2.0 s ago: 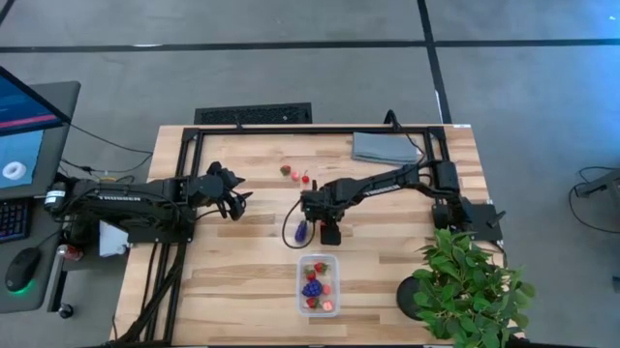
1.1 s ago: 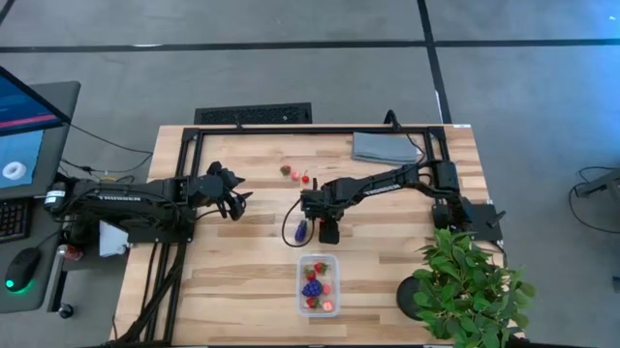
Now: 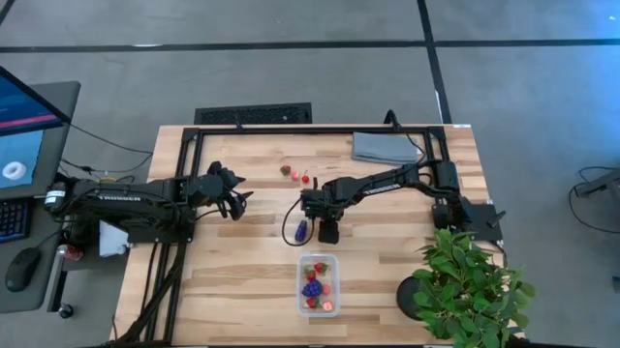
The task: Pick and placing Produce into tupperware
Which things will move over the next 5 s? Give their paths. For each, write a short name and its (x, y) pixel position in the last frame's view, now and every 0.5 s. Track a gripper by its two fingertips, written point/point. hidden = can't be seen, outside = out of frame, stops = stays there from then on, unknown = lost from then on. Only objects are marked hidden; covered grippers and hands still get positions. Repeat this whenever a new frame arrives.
red strawberry: hidden hidden (316, 204) (314, 207) (316, 227) (320, 249) (319, 259) (317, 266) (315, 273) (316, 275) (320, 277)
robot's left gripper: (246, 179)/(253, 191) (246, 180)/(253, 191) (248, 179)/(255, 190) (249, 180)/(256, 191) (253, 180)/(259, 191) (256, 183)/(262, 192) (257, 190)/(263, 197) (256, 193)/(262, 200) stops
robot's right gripper: (326, 227)/(327, 217) (325, 226)/(326, 216) (317, 213)/(318, 202) (313, 211)/(314, 200) (314, 234)/(314, 223) (319, 256)/(317, 245) (324, 275)/(319, 264) (320, 279)/(315, 268) (318, 281)/(314, 271) (318, 283)/(313, 270) (320, 268)/(314, 254)

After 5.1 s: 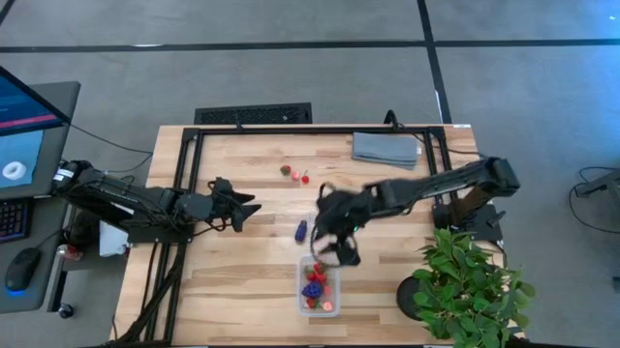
robot's left gripper: (256, 197)/(261, 205) (258, 197)/(261, 211) (269, 192)/(269, 208) (293, 210)/(299, 220) (291, 218)/(301, 226) (293, 224)/(304, 233) (295, 229)/(306, 237) (297, 225)/(307, 234) (296, 227)/(305, 236) stops
robot's right gripper: (319, 254)/(314, 241) (338, 183)/(338, 169) (352, 143)/(359, 133) (374, 145)/(381, 135) (379, 139)/(385, 129) (380, 135)/(386, 128) (378, 137)/(383, 130) stops

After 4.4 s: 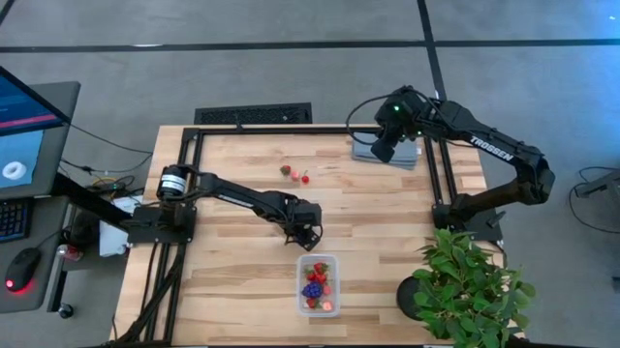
purple eggplant: hidden hidden hidden hidden hidden hidden (309, 251) (311, 263) (313, 275) (315, 274) (312, 268)
robot's left gripper: (297, 231)/(306, 240) (297, 231)/(305, 241) (297, 232)/(303, 239) (299, 231)/(305, 238) (304, 221)/(309, 229) (308, 225)/(311, 234) (312, 247)/(312, 257) (316, 261)/(314, 271) (318, 272)/(316, 282) (320, 270)/(318, 281) (316, 261)/(314, 276)

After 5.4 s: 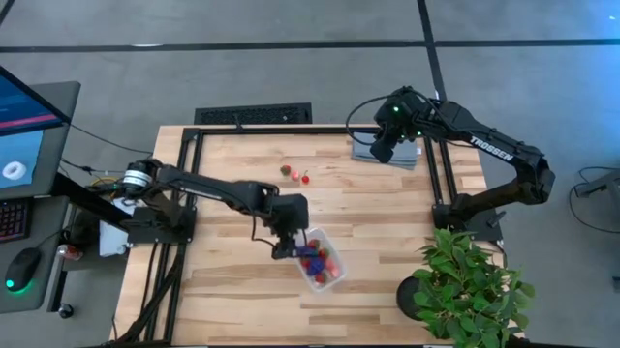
robot's left gripper: (298, 234)/(297, 249) (310, 229)/(308, 245) (319, 253)/(315, 267) (316, 217)/(315, 234) (281, 167)/(283, 182) (277, 163)/(276, 177) (277, 151)/(276, 164) (282, 152)/(281, 165) (283, 155)/(282, 168) stops
robot's right gripper: (374, 138)/(378, 131) (373, 136)/(377, 130) (372, 136)/(376, 130) (373, 137)/(377, 131) (372, 140)/(376, 134) (368, 147)/(372, 140) (357, 153)/(360, 146) stops

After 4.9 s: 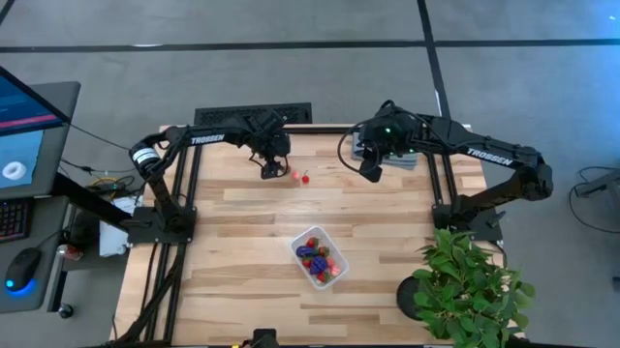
red strawberry: (286, 170) (298, 176) (301, 176) (302, 178) (303, 179) hidden hidden hidden hidden hidden (304, 181)
pink cherry: (295, 176) (303, 186) (303, 187) stops
robot's left gripper: (284, 156)/(283, 169) (286, 172)/(286, 183) (295, 165)/(293, 177) (300, 166)/(295, 179) (303, 168)/(296, 180) (304, 169)/(296, 181) (306, 172)/(299, 183) (302, 173)/(295, 184) (308, 174)/(301, 185) stops

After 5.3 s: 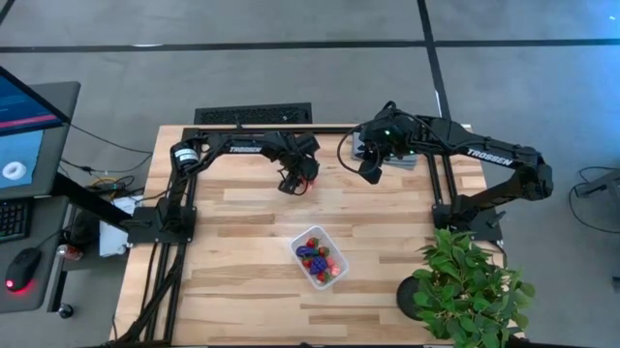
red strawberry: (304, 181) (304, 181) (304, 181) (304, 181) (304, 181) (303, 182) (302, 183) (305, 173) (302, 173) (302, 188) (304, 201)
robot's left gripper: (307, 174)/(302, 183) (307, 174)/(303, 183) (307, 175)/(303, 184) (305, 176)/(301, 186) (304, 178)/(300, 187) (302, 179)/(299, 188) (301, 182)/(298, 189) (303, 172)/(301, 179) (303, 172)/(300, 179) (304, 191)/(300, 199) (311, 206)/(307, 214)
robot's right gripper: (356, 156)/(359, 149) (356, 156)/(359, 149) (356, 156)/(359, 149) (356, 156)/(359, 149) (355, 157)/(358, 150) (355, 157)/(358, 150) (356, 157)/(359, 150) (356, 158)/(359, 151) (357, 159)/(360, 152) (362, 153)/(364, 146) (369, 144)/(372, 137)

